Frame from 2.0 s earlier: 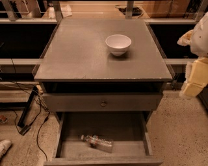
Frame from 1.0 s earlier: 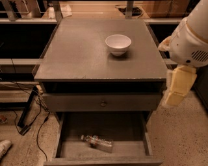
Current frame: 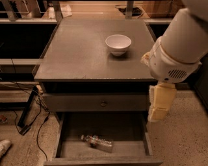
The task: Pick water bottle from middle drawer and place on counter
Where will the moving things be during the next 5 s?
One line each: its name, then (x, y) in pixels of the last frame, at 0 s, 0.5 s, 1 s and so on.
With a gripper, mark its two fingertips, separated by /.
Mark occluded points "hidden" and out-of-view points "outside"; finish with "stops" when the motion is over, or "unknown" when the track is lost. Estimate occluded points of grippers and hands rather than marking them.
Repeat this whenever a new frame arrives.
robot gripper with yellow fingers: (151, 121)/(141, 61) (152, 132)/(145, 77) (151, 138)/(145, 85) (141, 149)/(135, 95) (131, 160)/(125, 105) (129, 162)/(124, 108) (121, 165)/(121, 114) (117, 165)/(119, 114) (112, 163)/(116, 114) (107, 162)/(112, 115) (102, 165)/(108, 119)

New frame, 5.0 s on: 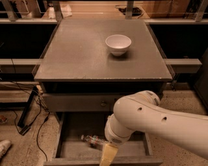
robot gripper with yellow fingers: (102, 165)/(108, 119) (98, 161)/(105, 118) (95, 159)/(103, 119) (97, 159)/(105, 120) (101, 156)/(108, 119) (100, 154)/(107, 119) (98, 151)/(106, 118) (98, 152)/(106, 118) (97, 153)/(106, 119) (96, 154)/(106, 120) (95, 154)/(106, 121)

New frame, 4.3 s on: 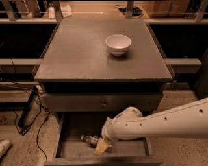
robot gripper with yellow fingers: (96, 154)/(107, 119) (95, 154)/(106, 121) (95, 154)/(106, 122) (94, 154)/(105, 123) (93, 151)/(105, 122) (93, 150)/(104, 122) (93, 151)/(104, 123) (95, 154)/(106, 126) (96, 154)/(107, 128) (95, 152)/(105, 128) (96, 151)/(104, 132)

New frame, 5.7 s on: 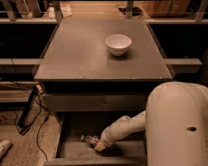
clear plastic water bottle: (98, 142) (98, 143) (97, 143) (98, 143) (100, 142) (102, 139) (105, 136) (110, 136) (115, 137) (117, 137) (116, 133)
robot gripper with yellow fingers: (97, 150)/(102, 138) (97, 150)/(102, 139) (97, 150)/(101, 140) (97, 150)/(102, 140) (99, 150)/(104, 139) (102, 146)/(107, 136) (104, 144)/(109, 133) (109, 144)/(114, 132) (114, 145)/(119, 133) (117, 145)/(122, 132) (115, 141)/(121, 128)

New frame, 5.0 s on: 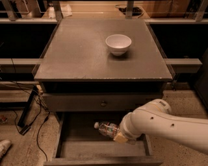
clear plastic water bottle: (116, 133) (121, 124) (125, 116) (128, 107) (133, 93) (135, 88) (138, 72) (135, 60) (132, 57) (117, 47) (110, 43)
robot gripper with yellow fingers: (115, 141)/(121, 128) (120, 133)/(125, 119) (123, 125)/(130, 111) (126, 116)/(133, 101) (130, 103)/(137, 87) (132, 98)/(139, 82) (136, 82)/(143, 66) (132, 71)/(140, 54) (129, 67)/(136, 51) (115, 57)/(123, 41) (108, 54)/(115, 37)

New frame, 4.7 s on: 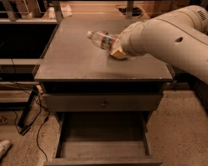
clear plastic water bottle: (113, 44) (108, 43) (100, 40) (92, 36) (89, 36) (86, 39) (83, 42) (79, 45) (77, 50) (77, 53) (77, 55)
robot gripper with yellow fingers: (111, 55)/(119, 38) (107, 53)/(114, 36) (99, 49)/(105, 33) (91, 46)/(98, 30) (88, 46)/(95, 30) (87, 49)/(92, 33) (84, 51)/(89, 37) (81, 54)/(86, 40) (80, 58)/(84, 44) (80, 61)/(83, 47) (80, 63)/(83, 49)

